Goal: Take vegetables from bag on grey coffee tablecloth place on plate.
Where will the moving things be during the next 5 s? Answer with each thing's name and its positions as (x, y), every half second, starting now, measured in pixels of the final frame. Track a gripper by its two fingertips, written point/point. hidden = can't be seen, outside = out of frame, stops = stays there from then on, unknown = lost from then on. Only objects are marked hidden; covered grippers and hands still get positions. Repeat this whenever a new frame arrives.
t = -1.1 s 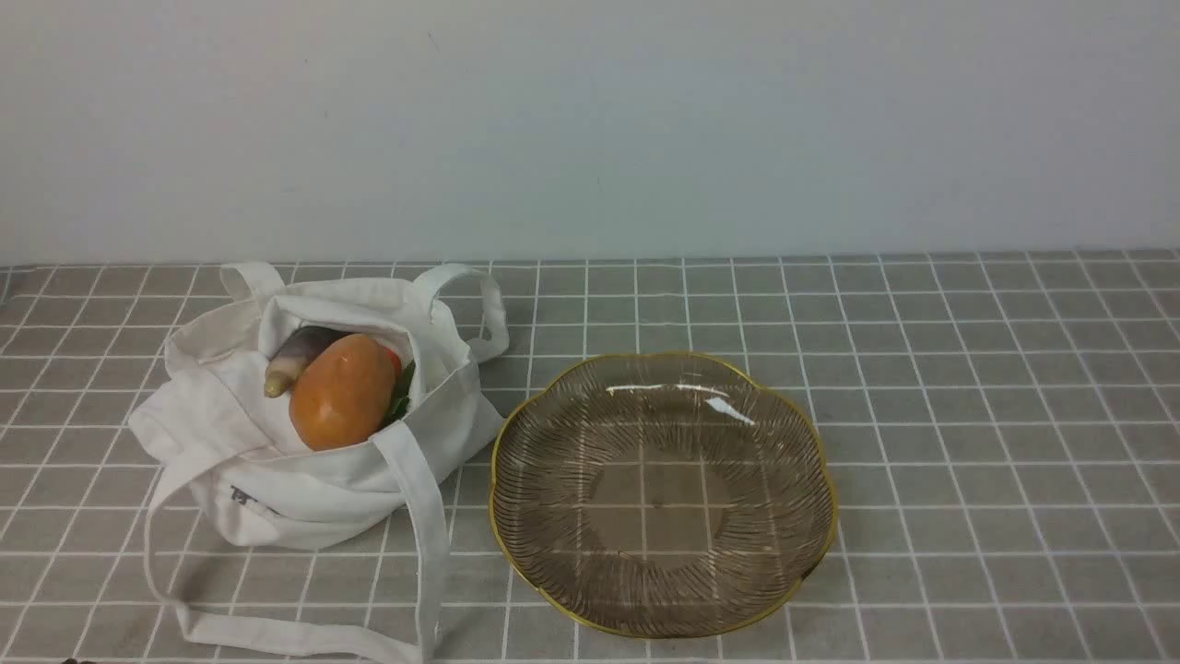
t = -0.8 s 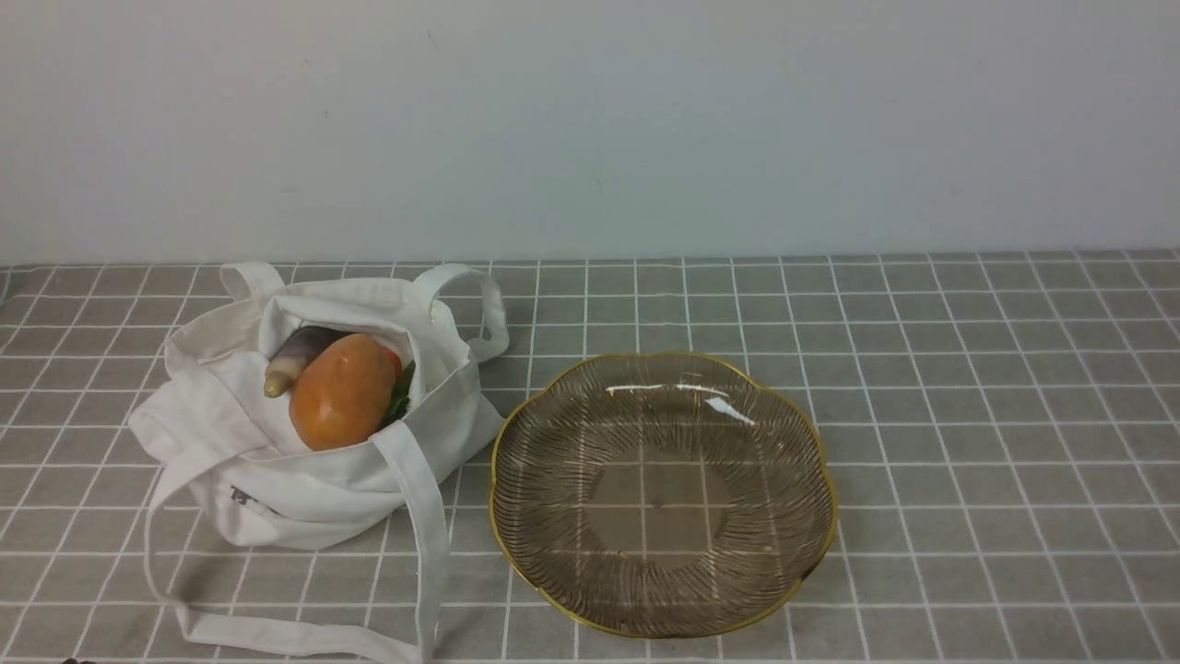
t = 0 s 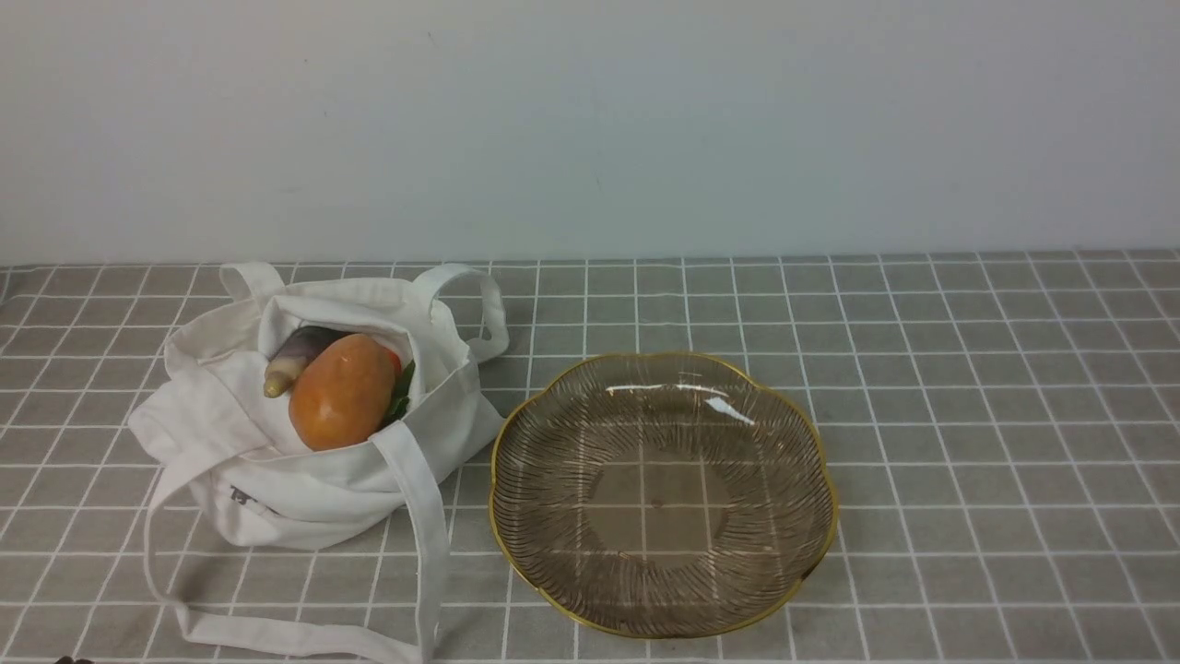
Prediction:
orange-brown potato: (345, 391) (345, 391) (345, 391) (345, 391) (345, 391) (343, 394) (363, 387) (495, 400) (598, 492) (600, 487) (606, 485)
robot's left gripper: outside outside (11, 269)/(11, 269) (270, 363)/(270, 363) (341, 369)/(347, 372) (314, 337)/(387, 375) (287, 329)/(350, 356) (542, 362)/(600, 397) (583, 437)/(652, 482) (497, 223)/(502, 226) outside

